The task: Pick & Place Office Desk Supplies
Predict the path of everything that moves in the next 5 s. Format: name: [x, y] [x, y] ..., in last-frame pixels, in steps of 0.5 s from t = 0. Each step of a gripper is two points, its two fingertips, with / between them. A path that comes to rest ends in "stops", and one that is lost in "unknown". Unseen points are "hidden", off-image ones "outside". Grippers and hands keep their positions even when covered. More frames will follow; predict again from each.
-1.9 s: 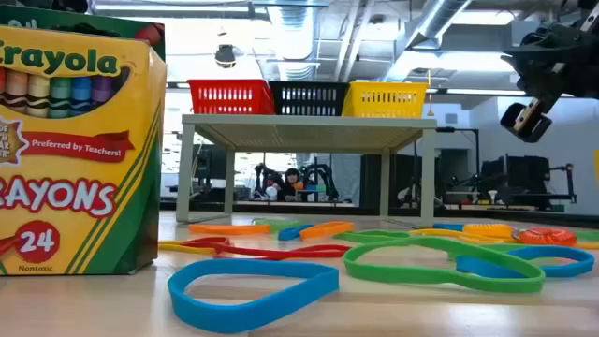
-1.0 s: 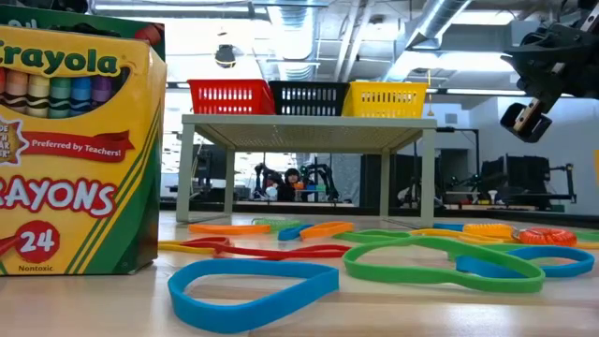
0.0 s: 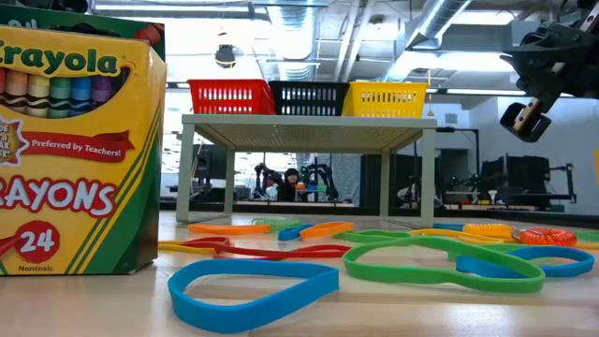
robot's left gripper: [147, 44]/[147, 44] [147, 33]/[146, 32] [146, 32]/[146, 31] [142, 8]/[142, 7] outside outside outside [155, 26]/outside [146, 19]/outside [143, 51]/outside [150, 93]/[49, 42]
robot's right gripper: [502, 59]/[501, 62] [502, 58]/[501, 61] [488, 60]/[487, 63] [480, 56]/[479, 59] outside outside outside/[472, 2] outside/[475, 15] outside/[477, 23] [499, 2]/[481, 34] [499, 1]/[481, 34]

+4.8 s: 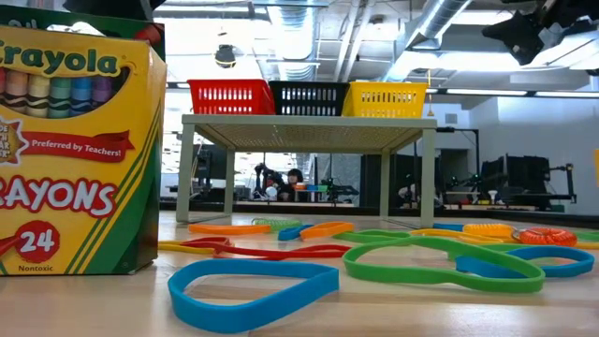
Crayola crayon box: [71, 147] [73, 133] [76, 118] [93, 101] [168, 70] [244, 40] [249, 56] [241, 79] [240, 94] stops
robot's left gripper: [162, 57]/outside [139, 126]/[47, 90] [105, 123]/[64, 105] [135, 55]/[115, 33] outside [257, 16]/[258, 14] [246, 48]/[244, 46] [235, 78]/[233, 75] [240, 96]/[238, 94] [245, 92]/[241, 90] [246, 78]/[243, 76]

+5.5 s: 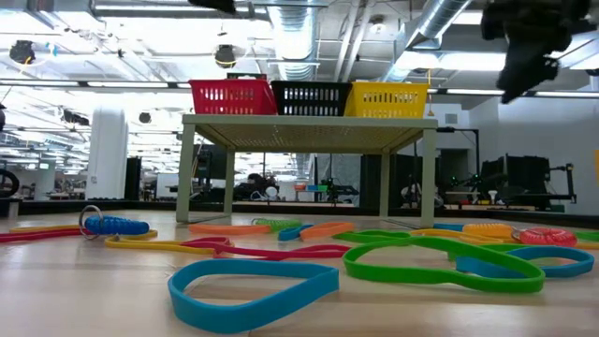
Crayola crayon box: [597, 173] [597, 173] [597, 173] [597, 173] [597, 173] [556, 108] [515, 43] [470, 13] [421, 7] [375, 4] [332, 3]
robot's left gripper: [234, 10]/[232, 2] outside outside outside outside outside outside outside outside outside outside
robot's right gripper: [499, 91]/[503, 104] [583, 95]/[588, 102] outside outside outside outside outside/[537, 5] outside/[502, 4] outside outside outside

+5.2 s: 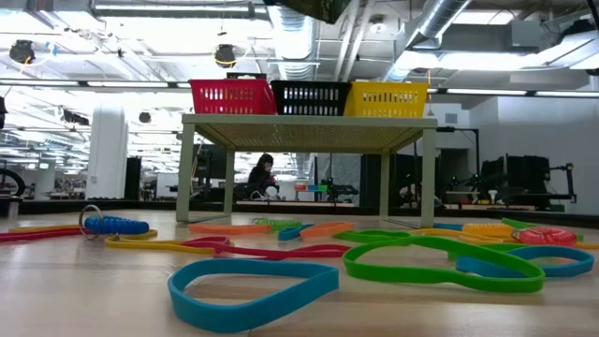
Crayola crayon box: [314, 3] [313, 3] [310, 4] [308, 3] [308, 3] [310, 4] [311, 5] [282, 4] [241, 10] [236, 45] [234, 63]
robot's left gripper: outside outside outside outside outside outside outside outside outside [239, 45]/[238, 39] [231, 56]/[231, 52]

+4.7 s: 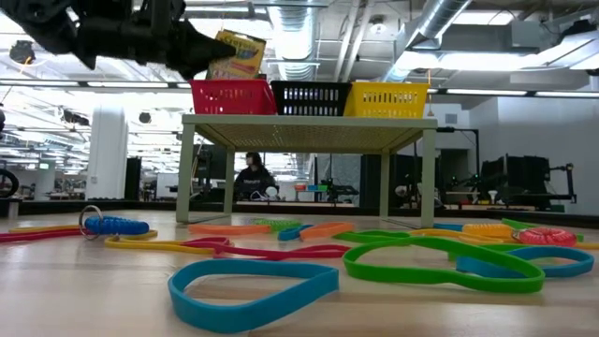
Crayola crayon box: [234, 62] [234, 64] [238, 75] [236, 85] stops
robot's left gripper: [236, 53]/[235, 48] [234, 54]/[234, 49] [244, 73]/[244, 69] [243, 80]/[244, 76] [240, 73]/[242, 66] [222, 42]/[224, 33] outside outside stops

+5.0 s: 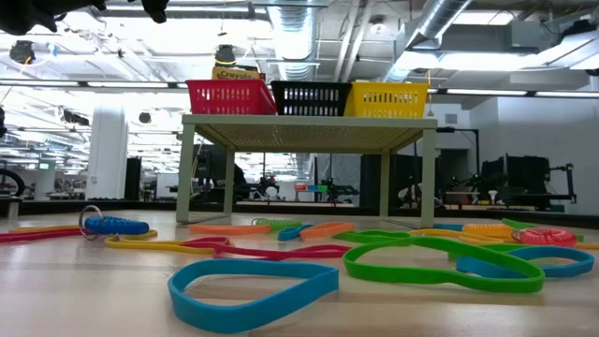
Crayola crayon box: hidden hidden [573, 25] [551, 24] [533, 26] [511, 26] [491, 24] [454, 24] [432, 24] [423, 24] [419, 24]
robot's left gripper: outside outside outside outside outside outside outside outside [420, 5]/outside [418, 10]/outside outside
robot's right gripper: outside outside outside outside outside outside outside outside/[472, 8] outside/[450, 6] outside/[445, 7] outside/[444, 6]

